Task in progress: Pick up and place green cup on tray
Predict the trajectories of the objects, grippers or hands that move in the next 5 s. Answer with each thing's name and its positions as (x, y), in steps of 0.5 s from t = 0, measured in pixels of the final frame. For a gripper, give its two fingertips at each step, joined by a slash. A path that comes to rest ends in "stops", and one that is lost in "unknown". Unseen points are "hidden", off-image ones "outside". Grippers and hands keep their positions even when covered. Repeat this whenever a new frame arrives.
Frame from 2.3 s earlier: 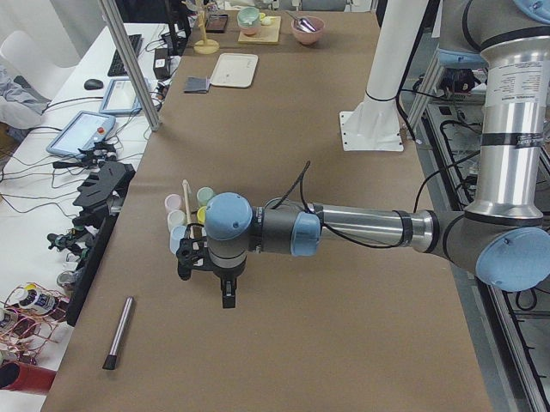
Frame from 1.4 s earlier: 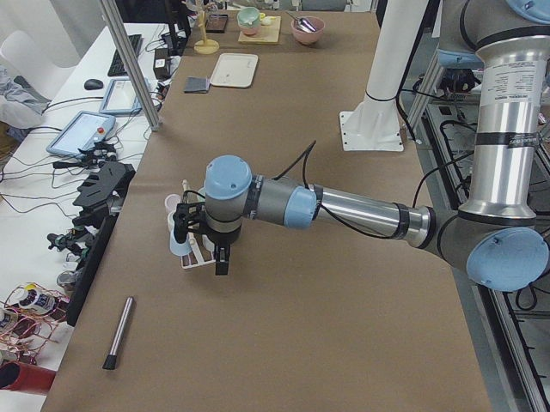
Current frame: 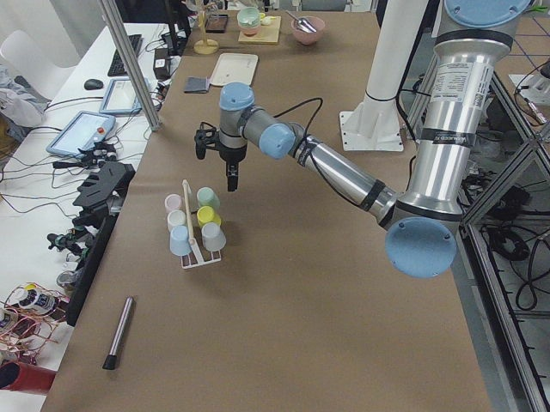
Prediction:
robot's left gripper: (233, 187)/(234, 166) (237, 176)/(248, 160) (239, 152)/(258, 152) (231, 146)/(251, 160) (229, 155)/(244, 171) (229, 175)/(242, 191) (227, 186)/(239, 204) (222, 186)/(232, 204) (215, 187)/(225, 207) (208, 189)/(218, 209) (202, 187)/(211, 207)
robot's right gripper: (265, 17)/(263, 8) (256, 36)/(254, 29) (249, 48)/(248, 41) (249, 53)/(249, 46) (248, 56)/(248, 50) (247, 57)/(247, 51) (246, 57)/(246, 54) (246, 57)/(246, 54) (247, 56)/(247, 55) (245, 53)/(245, 53) (242, 43)/(242, 43)

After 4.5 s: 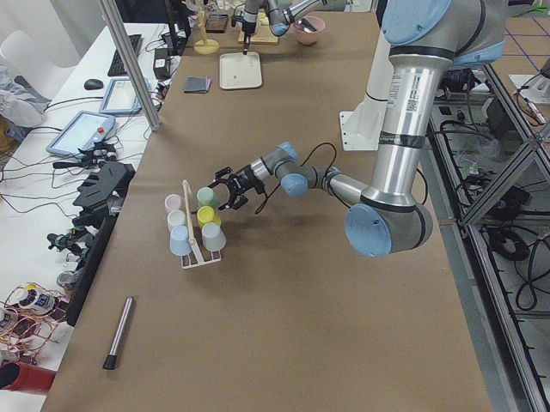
green cup: (208, 198) (208, 198) (207, 197) (206, 196) (205, 196) (204, 194) (203, 191) (203, 188) (205, 179) (206, 169) (209, 157)
cream rectangular tray: (241, 70) (238, 65) (235, 59) (241, 78) (249, 102) (253, 112) (257, 121) (260, 128) stops
robot's left gripper: (208, 189)/(218, 209) (202, 187)/(211, 207) (196, 190)/(206, 209) (195, 190)/(204, 210) (195, 190)/(203, 209) (194, 193)/(202, 211) (194, 189)/(200, 206) (194, 186)/(199, 202) (196, 183)/(201, 201) (197, 172)/(201, 190) (199, 148)/(203, 168)
robot's right gripper: (245, 53)/(245, 53) (242, 43)/(242, 43) (241, 40)/(241, 40) (251, 64)/(251, 64) (262, 94)/(262, 93) (267, 103)/(267, 103) (267, 105)/(267, 105) (267, 106)/(267, 106) (266, 107)/(266, 106) (258, 95)/(259, 90) (258, 64)/(258, 58)

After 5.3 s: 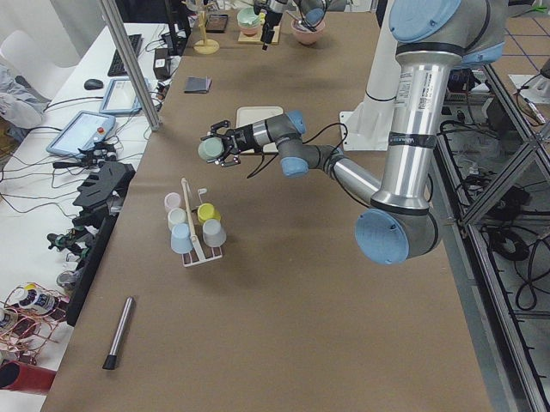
green cup: (212, 148) (222, 141) (233, 138) (246, 139) (255, 131) (262, 125) (261, 121) (259, 120) (256, 120) (253, 121) (252, 121)
robot's left gripper: (203, 140)/(209, 161) (215, 131)/(226, 146) (221, 132)/(235, 139) (234, 137)/(247, 138) (243, 130)/(255, 127) (251, 125)/(262, 120) (250, 120)/(261, 115) stops
robot's right gripper: (266, 48)/(263, 40) (273, 22)/(267, 12) (279, 6)/outside (264, 3)/outside (257, 2)/outside (259, 7)/outside (259, 9)/(258, 1) (260, 10)/(259, 2) stops

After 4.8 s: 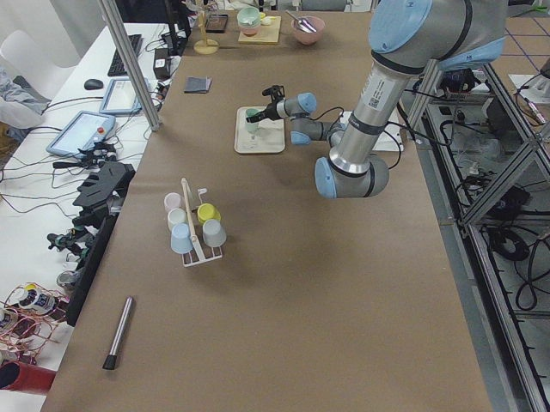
robot's left gripper: (248, 119)/(258, 114) (247, 118)/(259, 112) (245, 113)/(257, 107) (234, 108)/(248, 102) (215, 109)/(229, 100) (182, 133)/(197, 120) (152, 172)/(169, 154) (155, 223)/(169, 197) (198, 263)/(207, 233) (235, 290)/(239, 258) (249, 301)/(251, 269)

